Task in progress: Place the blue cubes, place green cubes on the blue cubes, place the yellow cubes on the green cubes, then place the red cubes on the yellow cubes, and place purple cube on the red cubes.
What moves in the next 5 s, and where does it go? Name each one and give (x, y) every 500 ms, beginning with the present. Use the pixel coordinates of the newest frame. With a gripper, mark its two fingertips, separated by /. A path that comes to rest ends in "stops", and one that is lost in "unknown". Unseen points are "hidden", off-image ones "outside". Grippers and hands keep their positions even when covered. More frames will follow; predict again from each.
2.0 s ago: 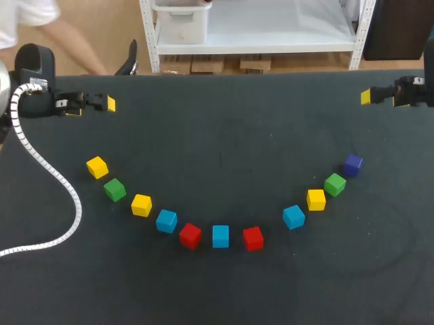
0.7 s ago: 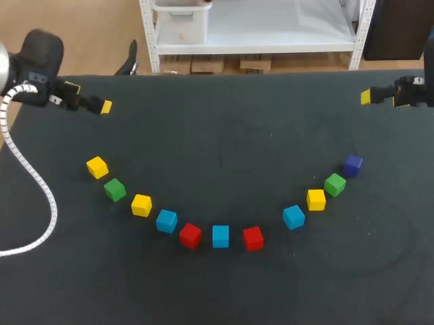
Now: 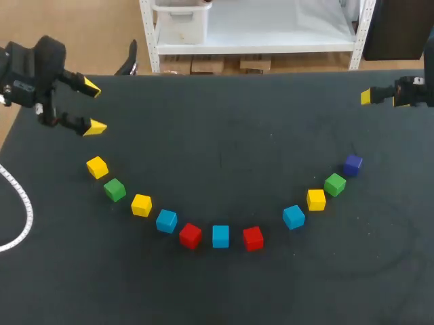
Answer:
robot's left gripper: (98, 95)/(102, 128) (109, 104)/(95, 142) (121, 109)/(96, 143) (141, 135)/(115, 164) stops
robot's right gripper: (364, 101)/(395, 104) (364, 101)/(395, 104) (365, 101)/(395, 104) (364, 101)/(395, 104) (365, 101)/(395, 104) (363, 103)/(392, 95) (369, 120)/(385, 96) (372, 128)/(368, 96) (326, 143)/(319, 114) (285, 184)/(285, 150) (260, 228)/(254, 189)

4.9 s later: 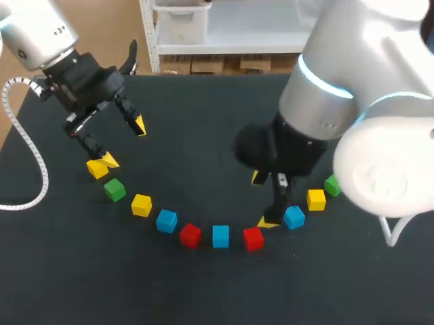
blue cube: (220, 236) (220, 236) (220, 236) (220, 236) (220, 236) (220, 234) (222, 215) (240, 183) (241, 175) (242, 167) (243, 159)
robot's right gripper: (265, 222)/(259, 183) (239, 244)/(233, 205) (220, 253)/(217, 215) (221, 255)/(218, 218) (225, 252)/(223, 217) (221, 244)/(220, 228) (222, 224)/(222, 211) (241, 191)/(240, 179) (246, 170)/(244, 159) (244, 164)/(242, 154) (244, 165)/(243, 155)

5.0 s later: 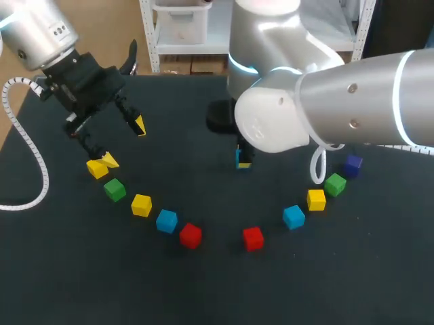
robot's right gripper: (244, 165)/(243, 155) (244, 165)/(243, 155) (242, 166)/(241, 156) (242, 166)/(241, 156) (243, 172)/(241, 145) (257, 159)/(254, 131) (293, 173)/(281, 144) (317, 214)/(297, 182) (313, 232)/(293, 198) (308, 234)/(288, 201) (306, 234)/(286, 202)

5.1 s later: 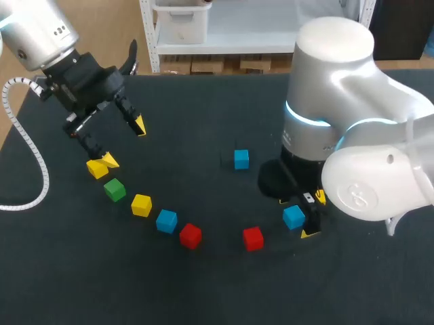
blue cube: (294, 217) (293, 214) (291, 199) (281, 175) (272, 168) (271, 164) (268, 162) (263, 160) stops
robot's left gripper: (141, 135)/(116, 164) (141, 135)/(116, 164) (141, 135)/(116, 164) (141, 135)/(116, 164) (141, 129)/(120, 159) (138, 114)/(123, 146) (136, 117)/(121, 150) stops
robot's right gripper: (305, 234)/(285, 202) (298, 221)/(290, 208) (295, 205)/(290, 194) (282, 180)/(279, 169) (274, 175)/(272, 164) (273, 170)/(271, 160) (270, 168)/(268, 158) (265, 166)/(263, 156) stops

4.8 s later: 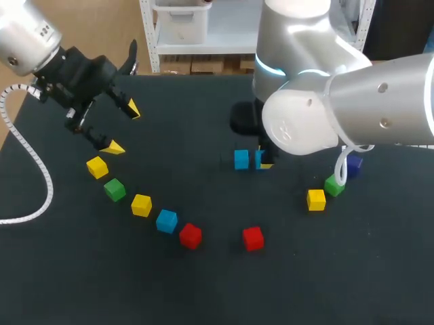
robot's right gripper: (266, 166)/(264, 156) (266, 166)/(264, 156) (265, 166)/(264, 156) (265, 165)/(263, 155) (265, 167)/(264, 154) (268, 169)/(265, 145) (284, 158)/(282, 129) (315, 158)/(312, 129) (343, 169)/(338, 139) (368, 175)/(359, 144) (370, 175)/(359, 144)

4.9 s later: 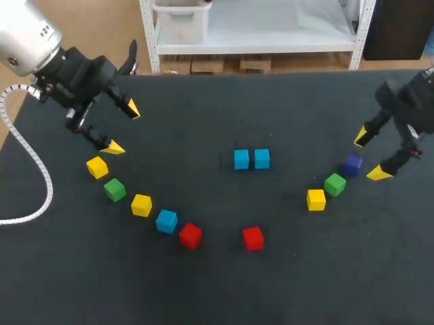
blue cube: (167, 221) (167, 221) (167, 221) (167, 221) (167, 221) (167, 221) (167, 221) (168, 220) (168, 215) (168, 192) (177, 171)
robot's left gripper: (136, 117)/(121, 150) (136, 117)/(121, 150) (145, 125)/(125, 158) (166, 153)/(145, 187) (167, 182)/(146, 216) (175, 198)/(156, 232) (173, 202)/(155, 235) (172, 208)/(159, 231) (170, 212)/(164, 223) (166, 182)/(161, 193) (177, 163)/(173, 175)

